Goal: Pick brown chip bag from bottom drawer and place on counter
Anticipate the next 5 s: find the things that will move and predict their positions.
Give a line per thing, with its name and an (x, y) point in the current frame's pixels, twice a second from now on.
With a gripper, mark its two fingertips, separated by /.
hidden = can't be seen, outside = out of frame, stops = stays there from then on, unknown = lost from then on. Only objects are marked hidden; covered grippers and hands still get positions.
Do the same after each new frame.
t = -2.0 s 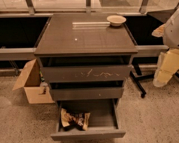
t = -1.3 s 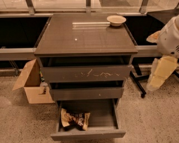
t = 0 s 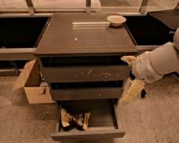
robot gripper with yellow fingers: (121, 58)/(124, 102) (111, 68)/(113, 107) (102, 77)/(103, 112) (95, 84)/(96, 116) (90, 88)/(93, 118) (86, 92)/(89, 120) (81, 97)/(85, 122) (80, 98)/(84, 122) (77, 100)/(81, 123) (74, 101)/(79, 123) (72, 103)/(76, 124)

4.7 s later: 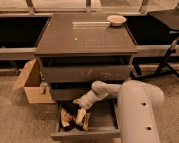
robot gripper with yellow fingers: (73, 102)/(78, 123) (71, 104)/(76, 124) (70, 107)/(74, 126) (69, 109)/(71, 128) (69, 111)/(69, 130) (69, 112)/(69, 131) (70, 113)/(70, 132) (74, 114)/(75, 132) (77, 114)/(78, 132) (79, 115)/(81, 132) (79, 114)/(82, 132)

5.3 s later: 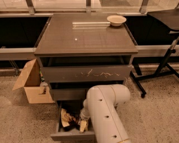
brown chip bag: (75, 120) (75, 121) (75, 122) (74, 124) (74, 125) (73, 126) (73, 127) (71, 127) (69, 126) (67, 125) (66, 125)
robot gripper with yellow fingers: (79, 114)/(81, 132) (79, 115)/(82, 133) (80, 115)/(83, 134) (79, 121)/(82, 132) (79, 120)/(82, 132) (79, 118)/(82, 134) (78, 122)/(81, 134) (76, 124)/(78, 128) (72, 123)/(74, 125) (70, 122)/(72, 124) (69, 122)/(71, 124)

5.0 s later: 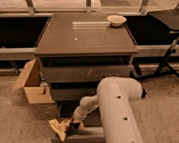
brown chip bag: (66, 125) (66, 118) (65, 116) (65, 117) (63, 115) (63, 111) (69, 107) (69, 103) (69, 92) (65, 80) (59, 69)
robot gripper with yellow fingers: (69, 122)/(71, 124) (70, 114)/(71, 117) (70, 112)/(72, 115) (71, 112)/(72, 115) (71, 109)/(72, 113) (72, 105)/(73, 109) (79, 101)/(80, 105) (79, 97)/(80, 101) (80, 86)/(81, 90) (79, 72)/(80, 78) (74, 61)/(75, 68)

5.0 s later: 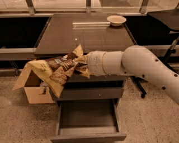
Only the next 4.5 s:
brown chip bag: (59, 69) (59, 64) (61, 52) (66, 32) (67, 29) (66, 26) (67, 23) (68, 24) (72, 25) (73, 27)
robot gripper with yellow fingers: (74, 61)/(75, 68) (74, 56)/(75, 63) (76, 43)/(77, 50) (80, 24)/(80, 31) (80, 21)/(81, 28) (79, 19)/(80, 25) (79, 16)/(79, 22) (79, 15)/(80, 22) (79, 15)/(81, 23) (81, 4)/(83, 31)

